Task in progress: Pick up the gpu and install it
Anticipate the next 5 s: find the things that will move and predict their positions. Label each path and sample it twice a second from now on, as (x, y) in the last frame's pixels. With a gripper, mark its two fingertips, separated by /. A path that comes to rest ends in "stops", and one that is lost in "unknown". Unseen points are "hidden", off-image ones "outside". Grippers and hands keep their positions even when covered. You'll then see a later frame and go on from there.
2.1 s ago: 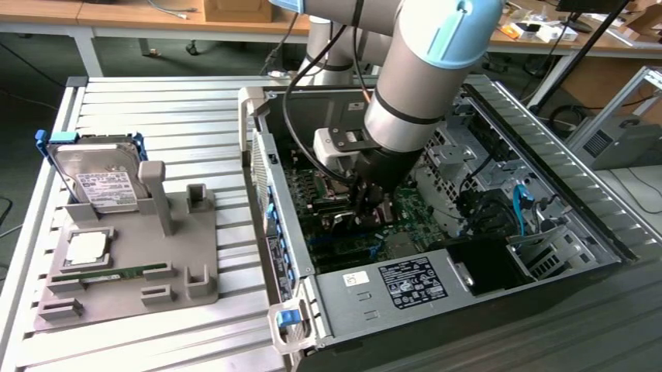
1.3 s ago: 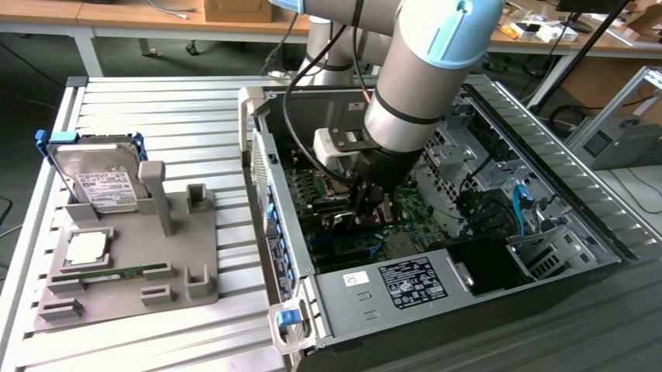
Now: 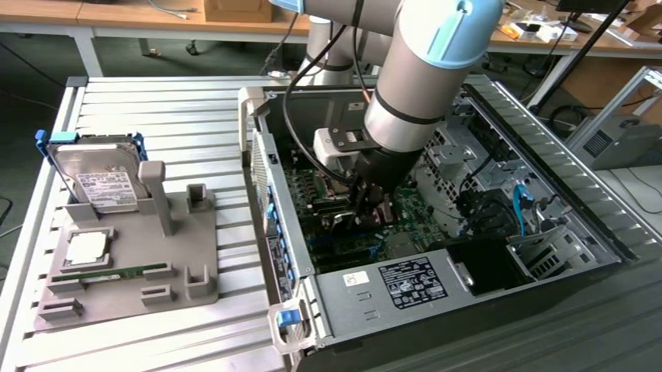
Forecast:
gripper: (350, 216)/(354, 226) (350, 214)/(355, 228) (350, 214)/(355, 228) (350, 213)/(355, 227) (352, 208)/(357, 222) (354, 201)/(360, 215) (357, 193)/(363, 207) (362, 179)/(368, 194) (366, 169)/(372, 183) stops

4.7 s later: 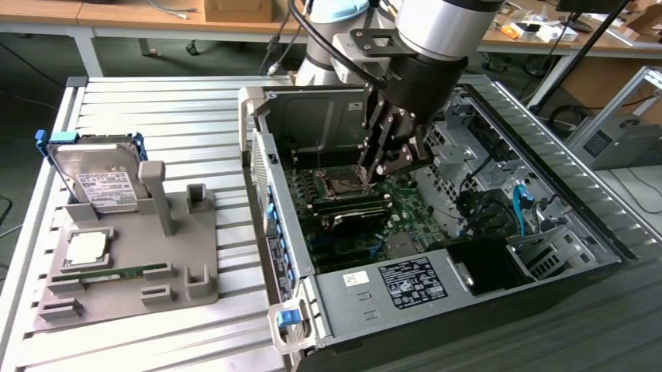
gripper: (367, 165)/(374, 179) (367, 165)/(374, 179) (367, 165)/(374, 179) (371, 172)/(371, 172) (370, 172)/(371, 172) (369, 177)/(369, 177) (367, 182)/(367, 182) (365, 186)/(365, 187) (363, 191)/(363, 191) stops

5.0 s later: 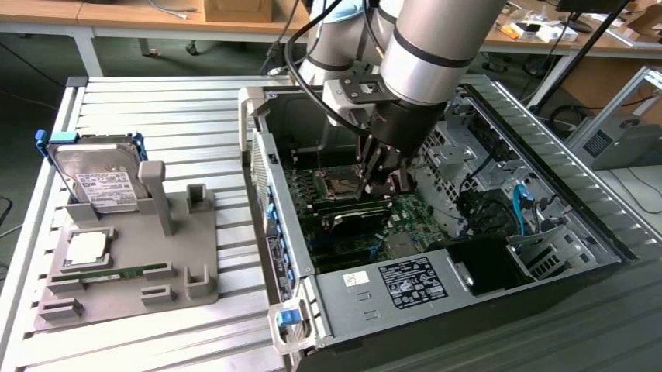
gripper: (362, 195)/(362, 195) (361, 196)/(361, 197) (359, 200)/(359, 200) (354, 200)/(354, 200) (351, 199)/(351, 199) (349, 203)/(349, 203) (348, 205)/(348, 206) (347, 206)/(347, 207) stops

